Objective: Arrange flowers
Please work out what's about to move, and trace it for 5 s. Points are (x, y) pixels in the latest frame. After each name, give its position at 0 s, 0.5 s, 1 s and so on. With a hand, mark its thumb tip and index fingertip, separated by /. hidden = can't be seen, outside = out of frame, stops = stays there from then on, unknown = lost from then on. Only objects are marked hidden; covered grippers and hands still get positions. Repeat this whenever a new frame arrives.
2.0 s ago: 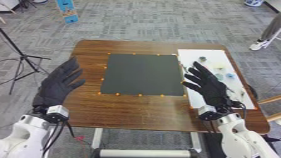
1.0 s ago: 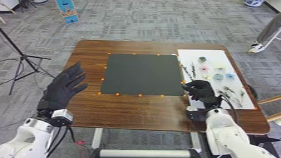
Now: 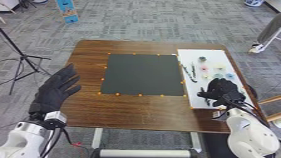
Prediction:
left hand: (58, 76)/(72, 65) (57, 76)/(70, 64) (55, 75)/(69, 63) (55, 75)/(69, 63) (55, 75)/(69, 63) (52, 73)/(66, 61) (46, 70)/(61, 57) (39, 68)/(55, 53) (38, 60)/(55, 44) (41, 52)/(58, 37) (51, 47)/(66, 34)
right hand: (198, 94)/(209, 88) (202, 96)/(213, 90) (201, 99)/(210, 93) (199, 97)/(207, 91) (199, 98)/(204, 92) (195, 94)/(198, 88) (188, 86)/(191, 80) (181, 78)/(184, 73) (149, 75)/(152, 69) (124, 75)/(128, 70) (121, 80)/(125, 75)

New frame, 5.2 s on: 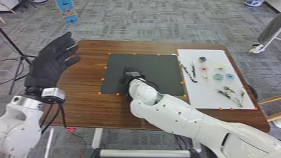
bushy branched green sprig: (232, 96) (232, 96) (232, 96) (232, 96) (232, 96) hidden (232, 96) (234, 97) (214, 95) (172, 86) (155, 78)
left hand: (54, 45)/(70, 32) (65, 43)/(81, 30) (65, 43)/(81, 31) (66, 44)/(81, 31) (51, 51)/(67, 37) (43, 58)/(58, 44) (42, 61)/(57, 47) (42, 63)/(58, 49) (40, 63)/(56, 49) (36, 62)/(52, 47) (35, 60)/(52, 45)
right hand: (120, 82)/(124, 77) (115, 81)/(120, 77) (112, 82)/(119, 76) (109, 83)/(119, 76) (119, 82)/(127, 71) (172, 78)/(183, 69) (218, 91)/(231, 84) (228, 101)/(238, 96) (209, 100)/(213, 95) (168, 90)/(172, 84) (151, 80)/(155, 76)

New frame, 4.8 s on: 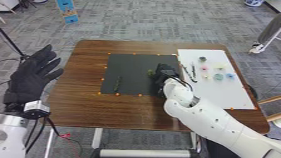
bushy branched green sprig: (156, 78) (153, 78) (148, 79) (143, 80) (141, 79) (141, 81) (140, 82) (139, 84) stops
left hand: (33, 61)/(50, 45) (37, 59)/(54, 44) (47, 61)/(62, 47) (55, 60)/(69, 48) (57, 59)/(71, 47) (56, 60)/(70, 47) (55, 60)/(70, 47) (55, 60)/(70, 48) (52, 61)/(67, 48) (45, 62)/(60, 48) (38, 62)/(54, 47)
right hand: (152, 80)/(157, 76) (148, 80)/(152, 76) (143, 81)/(147, 77) (138, 81)/(143, 77) (137, 81)/(141, 76) (134, 81)/(140, 77) (130, 82)/(140, 77) (126, 81)/(138, 76) (126, 77)/(136, 71) (136, 67)/(138, 59) (145, 58)/(140, 47)

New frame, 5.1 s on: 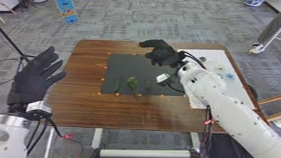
bushy branched green sprig: (138, 86) (138, 86) (138, 86) (138, 86) (138, 86) (139, 85) (141, 85) (142, 84) stops
left hand: (37, 62)/(53, 47) (26, 70)/(43, 55) (23, 69)/(42, 56) (24, 69)/(44, 57) (24, 69)/(44, 58) stops
right hand: (147, 56)/(140, 44) (156, 92)/(141, 87) (148, 108)/(134, 103) (145, 111)/(133, 107) (144, 107)/(133, 103) (144, 105)/(134, 101) (144, 103)/(134, 99) (145, 101)/(136, 98) (146, 101)/(138, 98) (150, 99)/(142, 96) (153, 97)/(146, 94)

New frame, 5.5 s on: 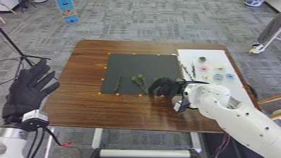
right hand: (157, 94)/(149, 93) (154, 94)/(146, 92) (151, 93)/(143, 92) (149, 93)/(142, 92) (151, 93)/(145, 93) (150, 95)/(144, 93) (154, 88)/(153, 84) (160, 79)/(164, 74) (167, 73)/(175, 66) (179, 77)/(184, 71) (191, 82)/(193, 77)

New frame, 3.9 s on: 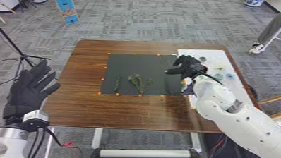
right hand: (165, 72)/(173, 65) (177, 76)/(182, 70) (189, 81)/(191, 76) (187, 81)/(192, 76) (183, 81)/(192, 74) (180, 80)/(189, 73) (180, 77)/(184, 71) (176, 79)/(177, 73) (168, 85)/(169, 78) (160, 90)/(160, 83) (159, 85)/(163, 78)

